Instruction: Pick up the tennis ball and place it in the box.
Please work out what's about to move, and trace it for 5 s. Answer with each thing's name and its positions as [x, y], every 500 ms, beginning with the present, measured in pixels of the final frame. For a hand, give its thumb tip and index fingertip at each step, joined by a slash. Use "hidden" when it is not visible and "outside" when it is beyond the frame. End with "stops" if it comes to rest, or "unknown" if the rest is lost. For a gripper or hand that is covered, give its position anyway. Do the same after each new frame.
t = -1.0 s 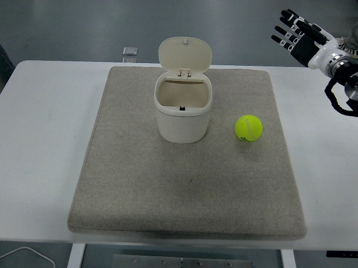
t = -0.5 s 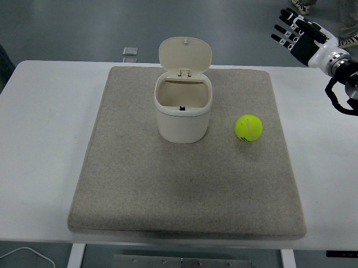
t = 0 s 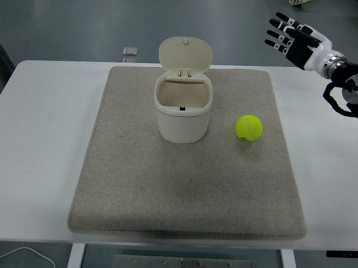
yellow tennis ball: [249, 128] [249, 128] [249, 128] [249, 128] [249, 128] [249, 128] [249, 128] [249, 129] [251, 126] [256, 107] [247, 91]
black and white robot hand: [286, 31]/[277, 14] [281, 38]/[274, 14] [269, 47]/[265, 16] [260, 72]/[256, 36] [263, 108]/[250, 71] [255, 131]/[237, 95] [250, 141]/[232, 107] [250, 143]/[232, 112] [251, 141]/[236, 118] [256, 122]/[240, 99] [249, 109]/[229, 84]

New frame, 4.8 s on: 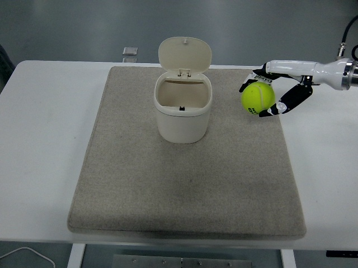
yellow tennis ball: [258, 98] [227, 78] [197, 82] [194, 75] [189, 79] [190, 81] [188, 88] [186, 101] [188, 106] [191, 105] [191, 104]
black and white robot hand: [260, 115]/[240, 91] [230, 97]/[207, 70] [200, 100]/[177, 74] [195, 93]/[176, 66] [190, 97]/[171, 70] [192, 98]/[172, 73] [192, 99]/[170, 69] [193, 101]/[168, 68] [205, 107]/[178, 75] [232, 94]/[214, 62] [258, 67]/[246, 38]

